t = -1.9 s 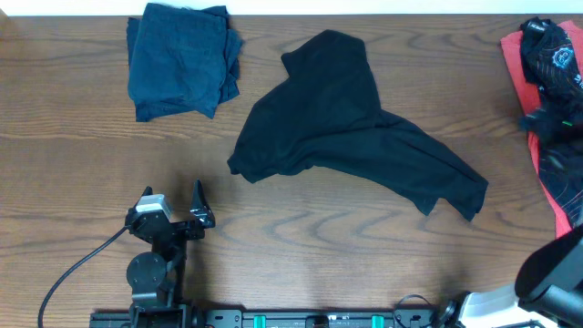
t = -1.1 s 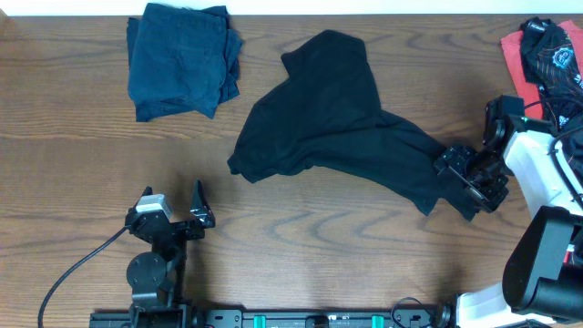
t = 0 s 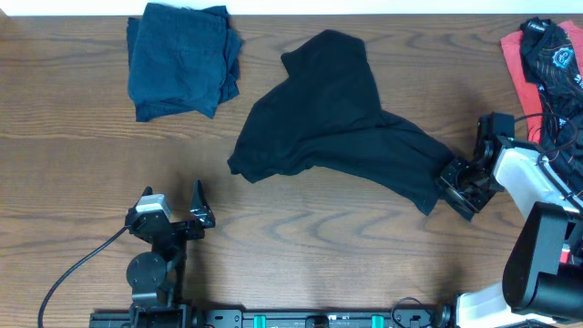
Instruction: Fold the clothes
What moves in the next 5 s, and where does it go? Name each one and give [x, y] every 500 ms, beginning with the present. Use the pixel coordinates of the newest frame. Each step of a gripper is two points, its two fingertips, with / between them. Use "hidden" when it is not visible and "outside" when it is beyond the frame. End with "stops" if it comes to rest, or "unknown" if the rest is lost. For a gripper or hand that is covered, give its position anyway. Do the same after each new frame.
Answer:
black t-shirt: [348, 129] [349, 130] [357, 133] [360, 136] [364, 139] stops
robot's left gripper: [154, 181]/[202, 179] [154, 181]/[202, 179] [154, 181]/[202, 179] [154, 181]/[202, 179] [154, 181]/[202, 178] [184, 166]/[233, 186] [192, 138]/[238, 150] [217, 175]/[261, 177] [243, 177]/[285, 171] [252, 180]/[289, 170] [265, 188]/[303, 181]
robot's right gripper: [442, 188]/[456, 202] [455, 189]/[455, 189] [499, 161]/[499, 161] [499, 175]/[499, 176] [495, 182]/[496, 182] [495, 184]/[495, 184] [494, 184]/[495, 185] stops

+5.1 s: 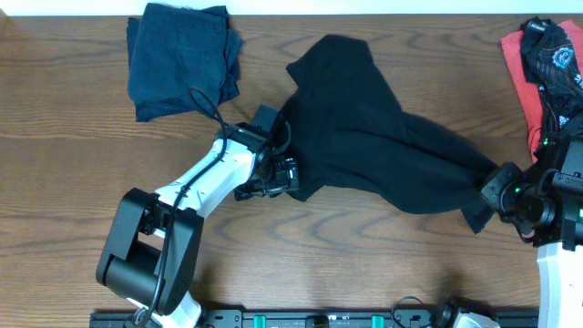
black t-shirt: [364, 139] [364, 140] [364, 140] [365, 142] [366, 145] [365, 151] [351, 157] [311, 167] [303, 169] stops
robot's left gripper: [263, 187]/[301, 181] [263, 183]/[301, 177] [274, 184]/[312, 181] [278, 185]/[308, 183] [290, 187]/[291, 187] [278, 162]/[279, 162] [244, 165]/[245, 164] [192, 165]/[193, 165] stops
robot's right gripper: [492, 186]/[495, 189] [492, 187]/[495, 190] [492, 188]/[495, 191] [491, 188]/[495, 191] [494, 187]/[494, 187] [476, 186]/[498, 207] [416, 196]/[438, 212] [396, 197]/[415, 211] [399, 210]/[419, 223] [401, 214]/[418, 224] [391, 221]/[408, 228]

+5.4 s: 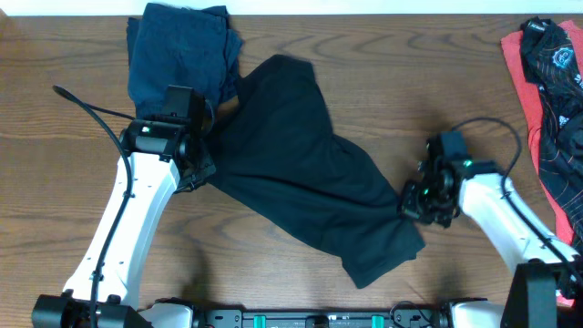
black t-shirt: [303, 169] [310, 158] [317, 148] [281, 149] [234, 152] [195, 145] [191, 105] [171, 108] [174, 104] [170, 104] [160, 109]
robot's left gripper: [192, 167]/[193, 166] [197, 168]/[198, 167] [205, 163]/[206, 162] [217, 147]/[219, 147] [170, 35]/[171, 34] [172, 11]/[174, 10] outside outside outside outside outside
robot's right gripper: [406, 215]/[406, 215] [492, 103]/[496, 106] [476, 107]/[514, 135] [412, 122]/[454, 137] [376, 151]/[417, 161] [291, 195]/[330, 179] [265, 161]/[305, 147] [221, 190]/[260, 172] [193, 230]/[233, 197] [176, 225]/[216, 189] [152, 235]/[190, 195]

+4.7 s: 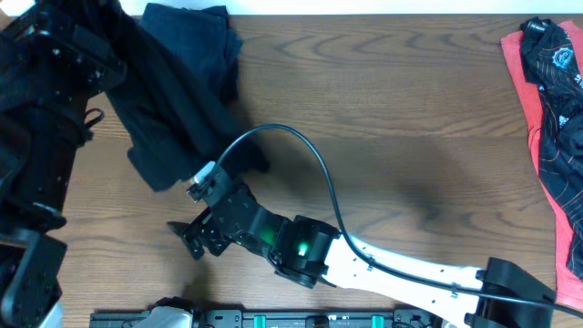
black t-shirt: [166, 105] [159, 109] [154, 112] [141, 126] [142, 123] [144, 120] [147, 120] [152, 125] [242, 148] [349, 172] [335, 138]
robot's left gripper: outside outside outside outside outside outside outside outside [131, 49]/[132, 48] [212, 92]/[213, 91] [251, 19]/[252, 19]
robot's right gripper: [168, 223]/[207, 187] [155, 239]/[192, 201] [168, 220]/[208, 187] [178, 192]/[223, 165] [191, 186]/[216, 171] [202, 186]/[220, 175] [216, 177]/[216, 177] [253, 151]/[253, 151] [443, 110]/[443, 110] [499, 122]/[499, 122] [475, 64]/[475, 64]

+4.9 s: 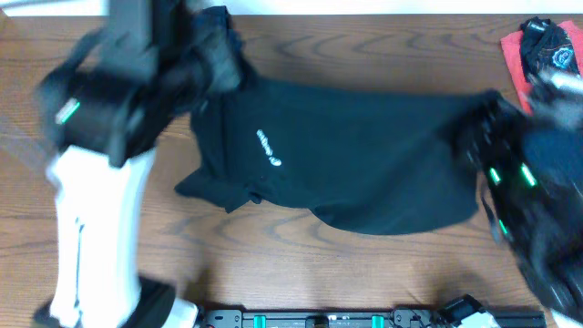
black t-shirt: [332, 155] [346, 68] [355, 9] [347, 87] [346, 97] [342, 118] [337, 146] [332, 163] stops
robot's left gripper: [235, 37]/[236, 36] outside outside [258, 122]/[259, 121] [251, 122]/[252, 122] [237, 183]/[239, 183] [240, 223]/[245, 223] [214, 225]/[260, 223] [231, 191]/[277, 188] stops
robot's right gripper: [486, 89]/[486, 89] outside [525, 20]/[525, 20] [451, 123]/[451, 123] [446, 144]/[446, 144] [462, 164]/[462, 164] [483, 180]/[499, 189] [476, 166]/[504, 182] [456, 153]/[462, 156] [439, 157]/[439, 157] [442, 143]/[442, 143]

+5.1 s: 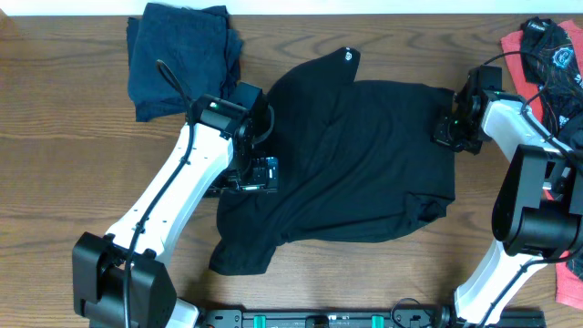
black t-shirt: [332, 164] [340, 164] [364, 166] stops
robot's left gripper: [231, 187]/[277, 185] [231, 187]/[277, 185] [232, 185]/[278, 183] [239, 173]/[282, 171] [243, 167]/[287, 165] [241, 170]/[286, 169] stops
robot's right gripper: [443, 143]/[443, 143] [464, 143]/[464, 143] [510, 156]/[510, 156] [543, 122]/[543, 122] [490, 122]/[490, 122] [454, 192]/[455, 193] [447, 230]/[449, 231] [479, 256]/[480, 257] [487, 247]/[487, 247] [471, 215]/[472, 216] [465, 228]/[465, 228]

